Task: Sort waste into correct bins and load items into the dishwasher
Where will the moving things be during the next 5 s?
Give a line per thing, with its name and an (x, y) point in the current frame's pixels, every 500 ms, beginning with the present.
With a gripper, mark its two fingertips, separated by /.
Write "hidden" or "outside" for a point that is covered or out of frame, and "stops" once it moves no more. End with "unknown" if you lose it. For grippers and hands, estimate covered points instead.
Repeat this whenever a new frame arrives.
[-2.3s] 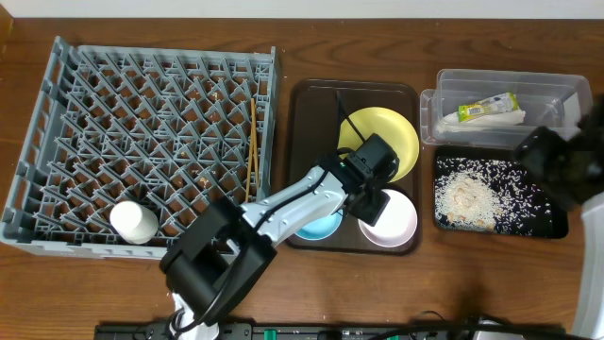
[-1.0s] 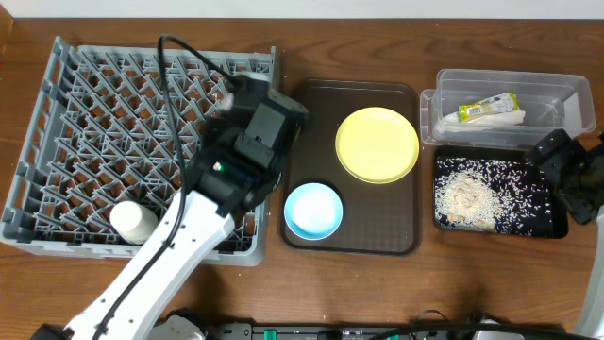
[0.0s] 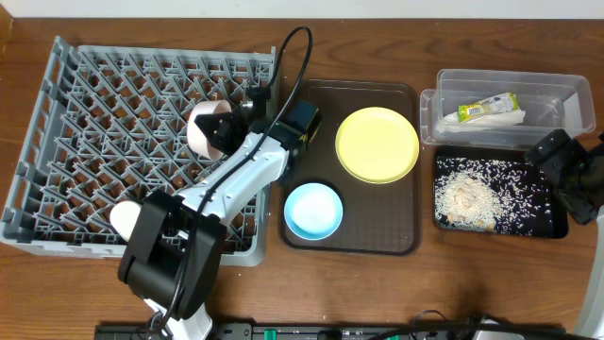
pale pink bowl: (210, 129) (214, 132) (229, 138) (235, 146) (241, 155) (241, 155) (241, 155) (241, 155) hidden hidden hidden
light blue bowl: (314, 212) (314, 212) (314, 212) (314, 212) (314, 212) (324, 212) (334, 212) (340, 212) hidden hidden hidden
left gripper: (195, 119)/(203, 127) (200, 123)/(207, 132) (211, 136)/(220, 143) (234, 138)/(248, 161) (257, 140)/(276, 179) (291, 172)/(300, 198) (325, 204)/(323, 217) (332, 207)/(326, 213) (298, 168)/(296, 175) (264, 129)/(265, 137) (228, 94)/(233, 103)

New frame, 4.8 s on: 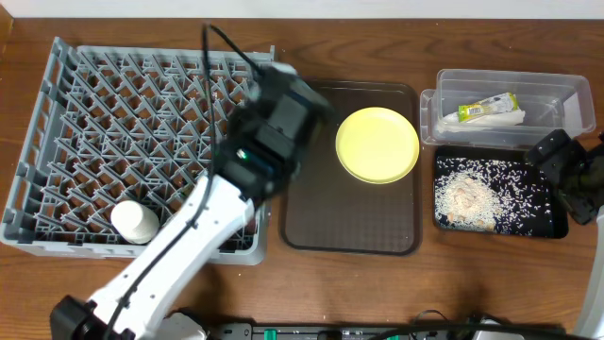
light blue bowl: hidden (210, 69) (220, 76) (233, 86) (240, 95) (244, 104) (248, 113) stops
yellow plate: (377, 144) (377, 144) (377, 144) (377, 144) (377, 144) (377, 144) (377, 144) (377, 144) (376, 153) (368, 147) (315, 127)
left gripper: (243, 106)/(247, 114) (206, 76)/(212, 85) (203, 69)/(210, 78) (218, 78)/(226, 86) (242, 92)/(249, 104) (282, 115)/(287, 135) (321, 137)/(326, 165) (337, 152)/(332, 163) (346, 160)/(335, 161) (336, 150)/(324, 150) (288, 134)/(280, 136)

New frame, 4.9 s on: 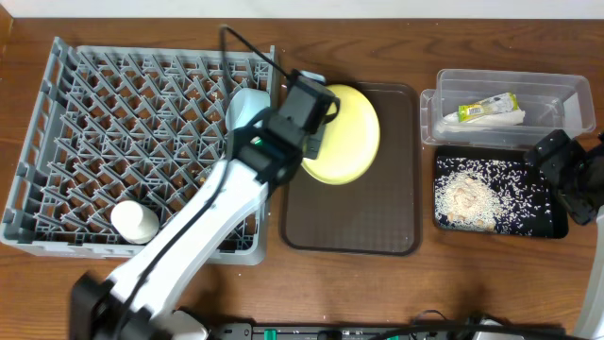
yellow plate: (337, 134) (227, 99) (204, 106) (185, 111) (186, 111) (189, 110) (192, 115) (181, 112) (173, 112) (176, 117) (185, 123)
left gripper: (311, 144)/(300, 144) (195, 93)/(198, 102) (175, 93)/(180, 101) (159, 92)/(166, 100) (159, 90)/(166, 97) (162, 89)/(169, 97) (166, 97)/(170, 104) (153, 94)/(158, 103) (145, 94)/(150, 103) (149, 96)/(152, 109) (160, 90)/(156, 118)

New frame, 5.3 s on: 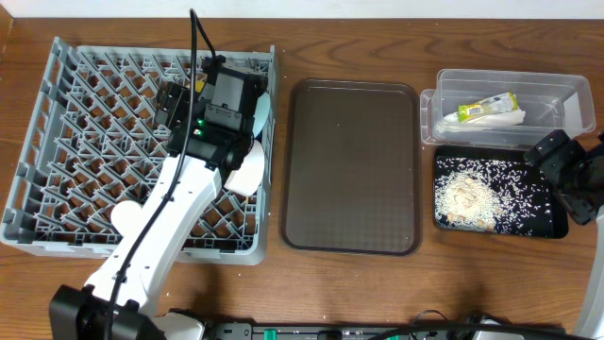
left gripper: (166, 87)/(158, 123) (157, 127)/(135, 151) (174, 173)/(115, 178) (176, 176)/(113, 179) (176, 176)/(113, 179) (176, 176)/(113, 179) (176, 176)/(113, 179) (173, 176)/(112, 181) (167, 177)/(108, 186) (161, 179)/(104, 190) (167, 182)/(111, 195)
right gripper: (528, 156)/(559, 198) (527, 155)/(558, 197) (522, 151)/(554, 194) (454, 150)/(489, 183) (434, 178)/(478, 211) (440, 195)/(497, 186) (434, 200)/(491, 186) (430, 203)/(487, 186) stops

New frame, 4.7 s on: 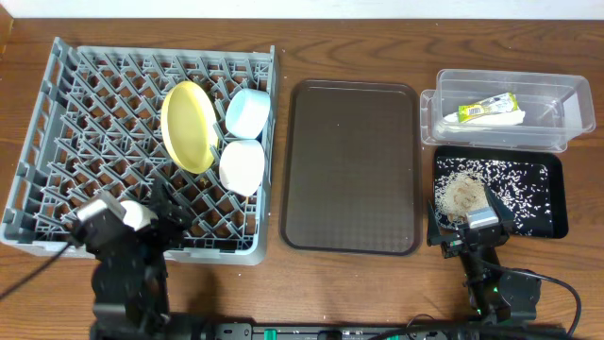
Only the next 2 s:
left gripper: (159, 179)/(102, 193) (174, 184)/(118, 197) (186, 187)/(131, 200) stops

